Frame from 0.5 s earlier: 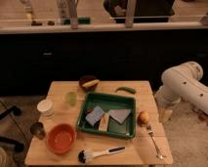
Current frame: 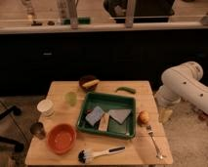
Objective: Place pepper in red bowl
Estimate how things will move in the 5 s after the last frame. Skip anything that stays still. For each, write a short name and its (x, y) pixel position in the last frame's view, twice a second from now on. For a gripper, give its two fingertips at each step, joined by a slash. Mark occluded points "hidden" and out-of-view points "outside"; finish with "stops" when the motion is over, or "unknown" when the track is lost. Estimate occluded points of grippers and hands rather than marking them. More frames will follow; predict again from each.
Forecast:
robot's right gripper: (161, 122)/(155, 98) (161, 122)/(155, 98) (161, 122)/(155, 98) (157, 121)/(149, 97) (154, 120)/(145, 97) (151, 119)/(140, 96) (148, 119)/(136, 96) (143, 117)/(130, 95) (139, 115)/(125, 95) (134, 115)/(119, 95) (127, 113)/(111, 95)

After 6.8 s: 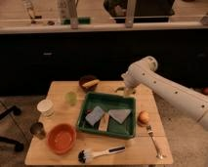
robot's right gripper: (124, 97)/(121, 77) (126, 94)/(125, 75) (129, 93)/(130, 74) (131, 93)/(131, 75) (130, 94)/(131, 76) (130, 96)/(131, 79) (131, 98)/(132, 81) (132, 98)/(132, 82) (133, 99)/(133, 83) (133, 100)/(134, 84) (134, 100)/(135, 86)

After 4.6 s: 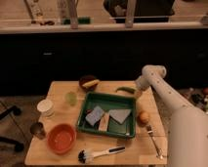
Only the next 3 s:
robot's right gripper: (133, 100)/(134, 84) (134, 101)/(135, 86) (129, 98)/(130, 83) (128, 96)/(129, 82) (131, 92)/(132, 87) (133, 89)/(133, 88) (134, 89)/(134, 88)

